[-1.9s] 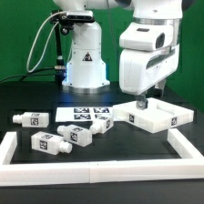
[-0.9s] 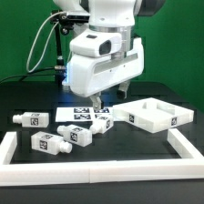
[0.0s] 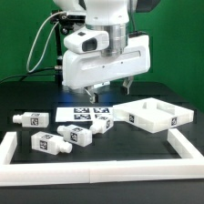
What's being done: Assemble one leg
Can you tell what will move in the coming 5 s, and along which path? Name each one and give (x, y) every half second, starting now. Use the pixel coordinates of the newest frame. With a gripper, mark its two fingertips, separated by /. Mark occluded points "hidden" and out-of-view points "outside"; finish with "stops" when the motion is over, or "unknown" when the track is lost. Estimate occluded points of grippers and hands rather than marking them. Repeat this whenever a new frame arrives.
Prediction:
white table leg with tags: (102, 125) (102, 125) (102, 125) (102, 125) (103, 125) (103, 125) (94, 121) (75, 117) (71, 119) stops
gripper: (96, 102)/(121, 95) (90, 108)/(116, 104) (88, 109)/(115, 104) (93, 104)/(120, 105) (87, 117)/(113, 119) (92, 125)/(117, 127) (93, 122)/(104, 123) (65, 118)/(76, 119) (62, 119)/(78, 120) (77, 102)/(103, 101) (113, 107)/(135, 104)

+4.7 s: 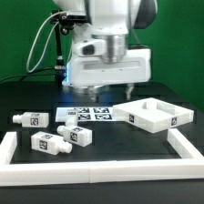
white square tabletop: (153, 114) (153, 114) (153, 114) (153, 114) (153, 114) (153, 114) (153, 114) (153, 114) (149, 113) (126, 97) (128, 100)
gripper: (99, 102)/(123, 100) (115, 108)/(134, 104) (128, 116)/(145, 111) (135, 114)/(138, 113) (135, 112)/(135, 112) (127, 118)/(138, 115) (126, 123)/(142, 117) (127, 122)/(141, 118) (129, 119)/(131, 118) (98, 101)/(99, 101) (95, 101)/(97, 101)

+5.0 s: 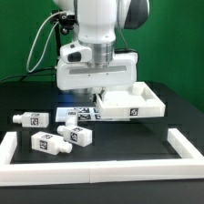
white square tabletop: (128, 100) (126, 105) (127, 116) (131, 129) (135, 135) (140, 146) (145, 151) stops
gripper: (95, 101)/(97, 101) (88, 106)/(90, 106) (87, 113)/(89, 113) (92, 128)/(94, 128) (92, 129)/(94, 129) (97, 141)/(99, 141) (104, 152)/(106, 152) (99, 151)/(110, 151) (97, 118)/(125, 117) (96, 119)/(122, 114) (80, 121)/(102, 115)

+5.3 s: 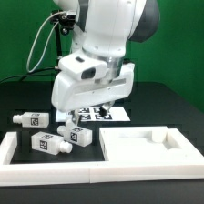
white table leg with tags: (76, 135) (76, 135) (76, 135) (76, 135) (76, 135) (76, 135) (74, 136) (94, 125) (113, 114) (140, 109) (155, 106)
gripper: (79, 122)/(101, 116) (63, 121)/(86, 116) (63, 122)/(85, 115) (71, 121)/(93, 116) (63, 129)/(86, 124) (63, 134)/(85, 129) (69, 132)/(79, 130) (83, 103)/(94, 102) (105, 109)/(117, 110) (124, 107)/(137, 108) (151, 98)/(164, 98)

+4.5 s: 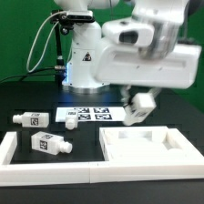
white table leg with tags: (140, 109) (155, 106) (166, 106) (170, 110) (174, 115) (180, 128) (180, 134) (179, 137) (178, 137) stops
gripper: (124, 107)/(137, 108) (151, 98)/(164, 98) (155, 99)/(170, 99) (161, 99)/(175, 98) (164, 114)/(178, 113) (170, 125)/(184, 125) (170, 133)/(183, 132) (169, 135)/(182, 134) (155, 125)/(185, 122) (161, 134)/(193, 130) (170, 134)/(184, 132)

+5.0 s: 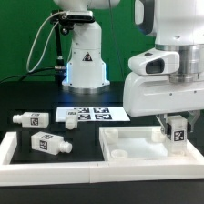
gripper: (170, 134)/(184, 132) (172, 133)/(187, 134) (174, 133)/(184, 137) (165, 130)/(194, 135) (162, 130)/(198, 130) (168, 135)/(196, 131) (174, 134)/(189, 133) (170, 133)/(183, 136) (166, 132)/(184, 138) (159, 130)/(195, 131) (159, 132)/(192, 129)

